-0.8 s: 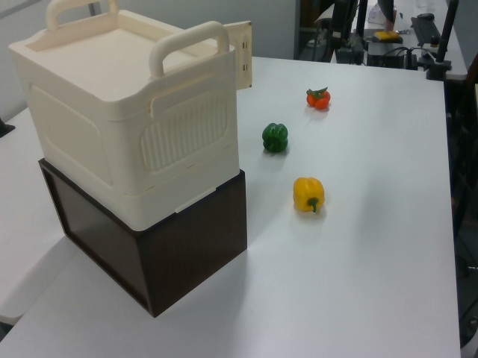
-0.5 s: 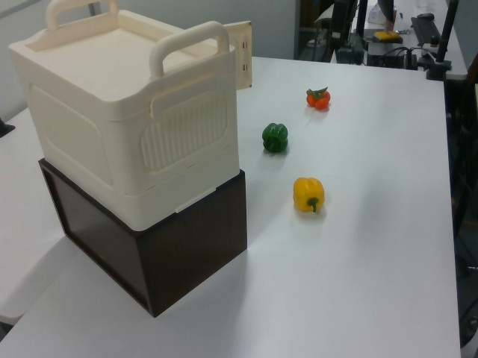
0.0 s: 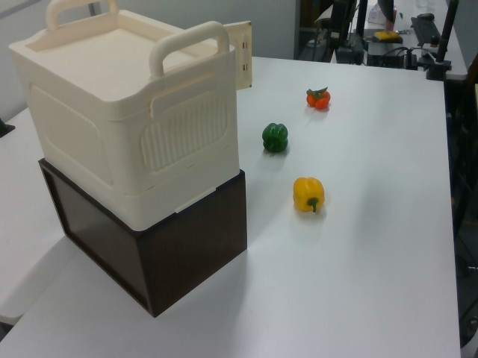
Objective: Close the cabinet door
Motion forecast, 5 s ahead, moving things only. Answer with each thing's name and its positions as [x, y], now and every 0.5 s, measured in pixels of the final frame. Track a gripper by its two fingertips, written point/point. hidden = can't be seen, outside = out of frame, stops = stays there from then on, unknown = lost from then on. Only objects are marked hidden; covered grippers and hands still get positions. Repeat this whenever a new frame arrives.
cream cabinet door: [202, 61] [202, 61] [202, 61] [202, 61] [202, 61] [202, 61] [204, 68] [199, 80] hidden hidden hidden
gripper: [343, 40]/[335, 49] [338, 42]/[331, 49] [325, 47]/[324, 47] [290, 34]/[290, 34] [259, 35]/[259, 35] [244, 47]/[244, 47] [240, 56]/[240, 56] [234, 71]/[234, 71] [223, 88]/[223, 88] [214, 97]/[214, 97] [204, 113]/[203, 113]

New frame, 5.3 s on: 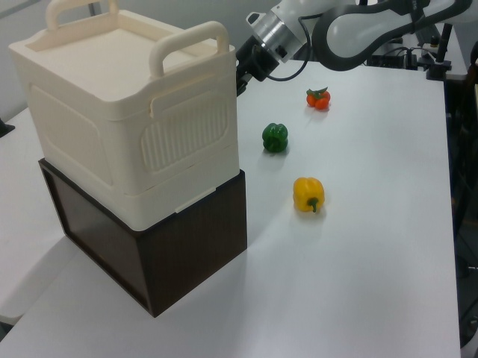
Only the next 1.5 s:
gripper: [203, 116]/[203, 116] [207, 109]/[206, 109] [268, 95]/[263, 96] [349, 60]/[335, 68]

